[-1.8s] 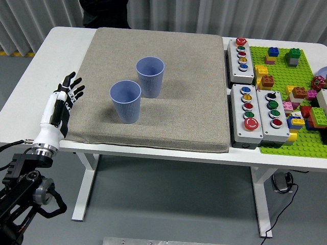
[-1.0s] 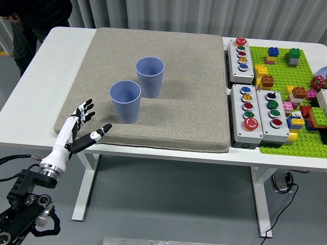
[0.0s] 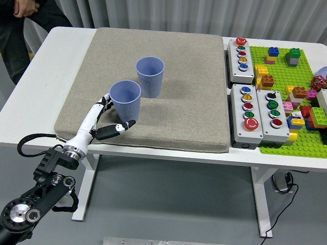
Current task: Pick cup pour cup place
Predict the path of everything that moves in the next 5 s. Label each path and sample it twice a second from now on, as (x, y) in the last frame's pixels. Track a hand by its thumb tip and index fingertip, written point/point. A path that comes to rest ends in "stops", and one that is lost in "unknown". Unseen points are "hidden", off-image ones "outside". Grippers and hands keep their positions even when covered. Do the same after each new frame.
blue ribbed plastic cup: (126, 101) (127, 100) (129, 100) (128, 99) (130, 98) (134, 100) (134, 100) (123, 88) (120, 77) (121, 67) (121, 59)
white and black robot hand: (135, 121)/(116, 92) (139, 118)/(118, 90) (142, 114)/(120, 88) (143, 109)/(120, 86) (146, 106)/(123, 85) (150, 107)/(127, 88) (149, 105)/(127, 88) (138, 97)/(118, 74) (136, 90)/(116, 62) (136, 80)/(117, 51) (136, 73)/(118, 43)

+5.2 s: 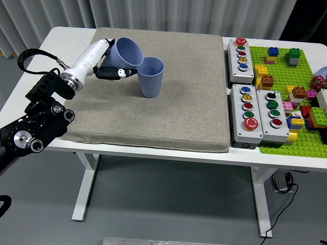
blue ribbed plastic cup: (122, 57) (122, 56) (125, 52) (127, 51) (127, 51) (128, 50) (131, 50) (129, 46) (131, 50) (135, 49) (136, 48)
white and black robot hand: (137, 71)/(119, 41) (137, 70)/(119, 40) (139, 68)/(123, 37) (141, 68)/(127, 36) (139, 69)/(128, 36) (139, 69)/(130, 35) (141, 68)/(133, 34) (138, 65)/(132, 31) (140, 69)/(135, 34) (142, 68)/(139, 33) (142, 67)/(141, 32)

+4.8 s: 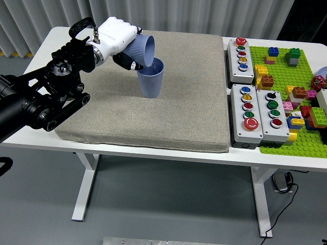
blue ribbed plastic cup: (136, 48) (136, 48) (136, 47) (130, 41) (111, 33) (97, 45) (101, 74) (105, 94) (107, 98) stops
white and black robot hand: (143, 67)/(141, 32) (141, 67)/(141, 32) (141, 66)/(141, 31) (140, 57)/(130, 25) (129, 41)/(102, 18) (117, 47)/(86, 33) (120, 73)/(89, 64) (123, 92)/(95, 83) (125, 98)/(97, 88) (124, 100)/(96, 89) (124, 103)/(95, 88)

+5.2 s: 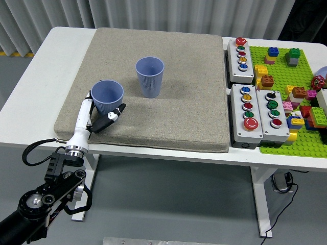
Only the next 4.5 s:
white and black robot hand: (125, 105)/(96, 87) (117, 107)/(92, 86) (110, 104)/(85, 81) (72, 65)/(64, 57) (55, 55)/(64, 56) (52, 55)/(68, 57) (52, 54)/(67, 56) (52, 51)/(65, 52) (50, 45)/(64, 46) (51, 51)/(64, 53)

